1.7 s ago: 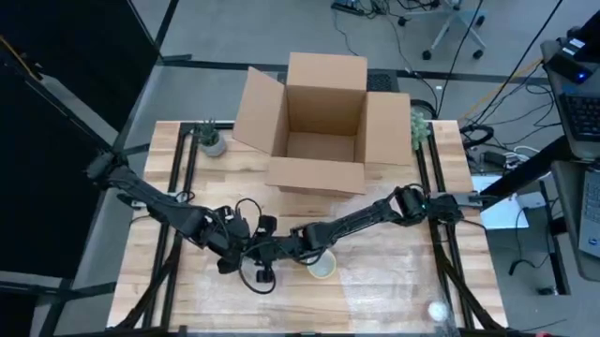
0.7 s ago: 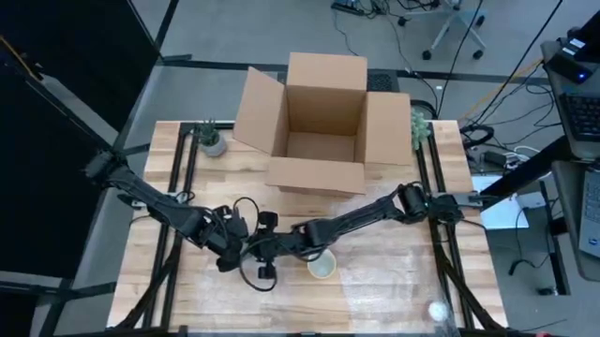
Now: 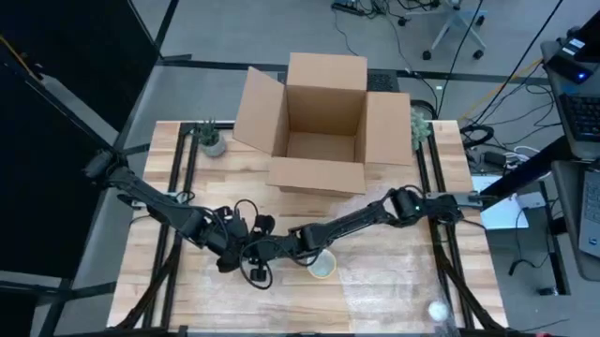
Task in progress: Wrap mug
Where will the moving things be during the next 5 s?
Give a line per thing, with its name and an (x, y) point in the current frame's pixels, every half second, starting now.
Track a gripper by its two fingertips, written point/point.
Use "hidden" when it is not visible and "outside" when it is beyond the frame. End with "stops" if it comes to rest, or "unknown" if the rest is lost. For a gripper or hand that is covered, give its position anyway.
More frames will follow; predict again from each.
left gripper: (246, 250)/(244, 254) (241, 240)/(237, 249) (238, 233)/(232, 247) (243, 240)/(237, 253) (242, 245)/(238, 252) (236, 242)/(234, 245) (245, 250)/(242, 255) (247, 252)/(244, 256) stops

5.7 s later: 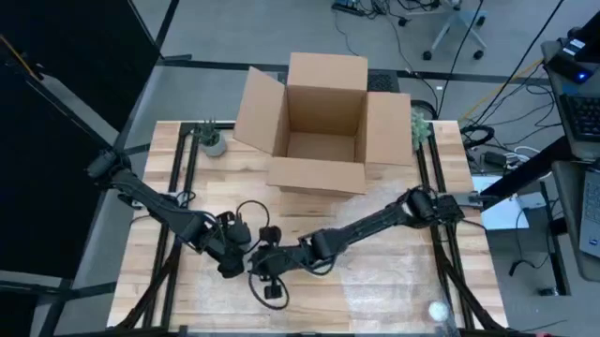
bubble wrap sheet: (236, 270) (236, 270) (236, 270) (236, 270) (236, 270) (236, 268) (237, 266) (237, 263) (238, 260) (239, 258) (240, 255)
left gripper: (249, 253)/(247, 256) (249, 253)/(247, 256) (247, 250)/(243, 257) (244, 243)/(239, 256) (245, 246)/(240, 256) (244, 248)/(241, 254) (242, 246)/(239, 251) (240, 243)/(238, 248) (239, 241)/(237, 246) stops
right gripper: (247, 260)/(247, 272) (242, 247)/(242, 257) (240, 246)/(240, 252) (239, 245)/(239, 250) (239, 245)/(239, 250) (239, 245)/(239, 249) (239, 243)/(239, 248) (238, 242)/(238, 247) (242, 240)/(242, 247) (248, 238)/(248, 248) (254, 236)/(254, 248)

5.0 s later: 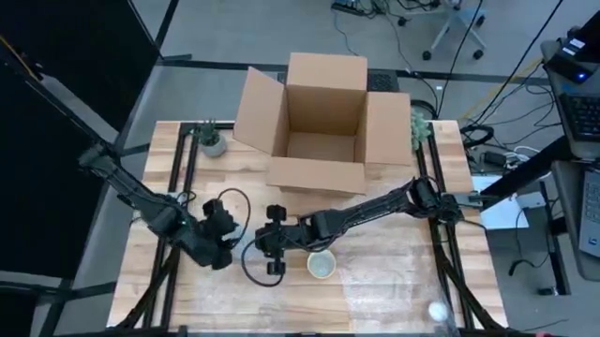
light blue mug: (243, 249) (243, 249) (243, 249) (243, 249) hidden (239, 249) (236, 248) (233, 247) stops
left gripper: (241, 238)/(237, 245) (245, 242)/(241, 252) (247, 249)/(244, 255) (247, 250)/(244, 255) (244, 249)/(241, 255) (238, 249)/(235, 258) (230, 252)/(228, 264) (222, 256)/(220, 270) (220, 277)/(219, 293) (227, 316)/(226, 331) (233, 316)/(232, 327)
right gripper: (254, 236)/(254, 248) (253, 236)/(253, 248) (250, 237)/(250, 250) (244, 242)/(244, 252) (240, 245)/(240, 252) (241, 247)/(241, 254) (247, 255)/(247, 264) (253, 263)/(253, 274) (261, 276)/(262, 289) (272, 295)/(272, 307) (271, 298)/(270, 309)

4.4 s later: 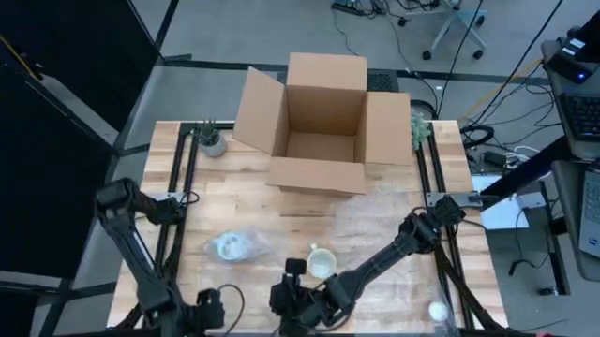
bubble wrap sheet: (239, 250) (239, 252) (240, 257) (242, 262) (242, 268) (243, 268) (243, 262) (242, 256) stops
left gripper: (226, 316)/(225, 331) (233, 316)/(232, 328) (230, 315)/(229, 322) (226, 314)/(225, 316) (226, 276)/(225, 279) (230, 261)/(229, 264) (231, 254)/(230, 257) (229, 254)/(228, 257) (223, 258)/(222, 262) (211, 265)/(210, 274) (220, 266)/(220, 279)
right gripper: (272, 294)/(273, 306) (272, 299)/(271, 310) (269, 296)/(269, 308) (266, 294)/(266, 305) (258, 272)/(259, 284) (269, 289)/(270, 300) (253, 278)/(253, 289) (235, 249)/(235, 261) (230, 238)/(229, 247) (229, 236)/(229, 242) (230, 235)/(230, 240)

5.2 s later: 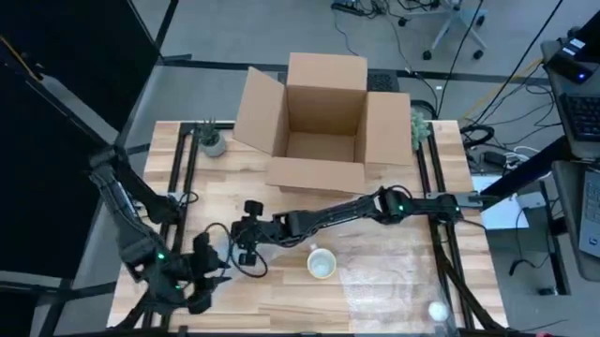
left gripper: (231, 265)/(232, 278) (231, 250)/(233, 261) (228, 244)/(229, 249) (227, 240)/(228, 244) (226, 243)/(227, 247) (227, 246)/(227, 250) (232, 251)/(231, 255) (236, 256)/(235, 259) stops
right gripper: (230, 235)/(230, 240) (230, 234)/(230, 239) (230, 232)/(230, 236) (231, 230)/(231, 235) (232, 234)/(232, 240) (234, 237)/(234, 243) (236, 236)/(236, 242) (239, 235)/(239, 241) (241, 233)/(241, 239) (244, 233)/(245, 239) (254, 232)/(255, 239)

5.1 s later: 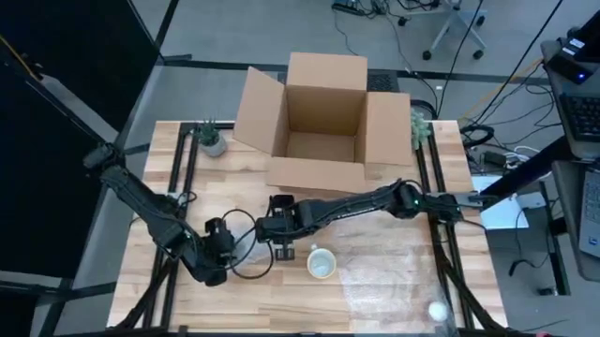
left gripper: (237, 256)/(236, 259) (237, 256)/(236, 259) (237, 256)/(236, 259) (225, 247)/(223, 251) (202, 253)/(201, 256) (211, 252)/(210, 255) (221, 251)/(220, 254) (228, 250)/(227, 254) (228, 246)/(228, 253) (228, 239)/(228, 251) (230, 238)/(228, 250)
right gripper: (257, 231)/(258, 239) (241, 234)/(241, 243) (233, 242)/(233, 248) (233, 243)/(233, 248) (233, 243)/(233, 248) (231, 244)/(231, 248) (229, 244)/(229, 249) (230, 246)/(230, 251) stops

